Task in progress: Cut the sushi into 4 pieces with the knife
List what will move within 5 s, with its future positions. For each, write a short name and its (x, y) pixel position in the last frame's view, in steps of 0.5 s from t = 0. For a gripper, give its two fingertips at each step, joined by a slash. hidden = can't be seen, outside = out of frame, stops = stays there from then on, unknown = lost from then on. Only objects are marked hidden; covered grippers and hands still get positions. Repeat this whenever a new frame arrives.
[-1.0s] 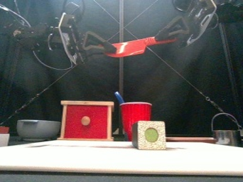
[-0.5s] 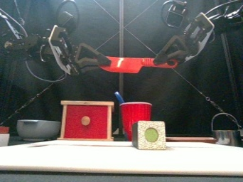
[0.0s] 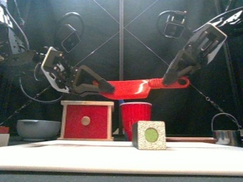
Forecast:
red plastic knife: (138, 87) (144, 101) (146, 110) (147, 111) (148, 110) (147, 122) (145, 124) (143, 125) (145, 105) (147, 110) (147, 110)
left gripper: (114, 90)/(111, 91) (118, 101)/(114, 101) (119, 112)/(116, 112) (121, 114)/(117, 114) (122, 114)/(119, 114) (120, 126)/(117, 126) (119, 128)/(116, 128) (118, 129)/(115, 129) (119, 109)/(115, 109) (119, 113)/(115, 113) (119, 113)/(116, 113)
right gripper: (164, 84)/(163, 81) (172, 101)/(170, 98) (175, 110)/(173, 108) (176, 110)/(174, 107) (178, 109)/(175, 106) (177, 121)/(174, 119) (173, 122)/(170, 120) (170, 123)/(167, 120) (175, 101)/(172, 99) (177, 110)/(175, 107) (178, 109)/(176, 107)

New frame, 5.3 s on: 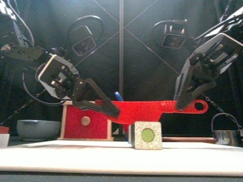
red plastic knife: (147, 110) (148, 110) (148, 113) (150, 124) (150, 131) (148, 115) (150, 109) (150, 111) (151, 100) (154, 102) (156, 112)
left gripper: (120, 114)/(116, 114) (119, 113)/(116, 113) (119, 117)/(116, 117) (119, 130)/(116, 129) (122, 137)/(118, 136) (122, 122)/(118, 122) (121, 116)/(117, 116) (119, 117)/(115, 116) (119, 106)/(116, 106) (120, 107)/(117, 107) (120, 117)/(117, 117)
right gripper: (179, 109)/(176, 106) (179, 109)/(176, 107) (180, 113)/(178, 110) (182, 124)/(179, 121) (181, 130)/(179, 127) (178, 112)/(175, 109) (182, 104)/(179, 101) (184, 108)/(181, 106) (186, 98)/(183, 95) (190, 101)/(187, 98) (193, 113)/(190, 110)

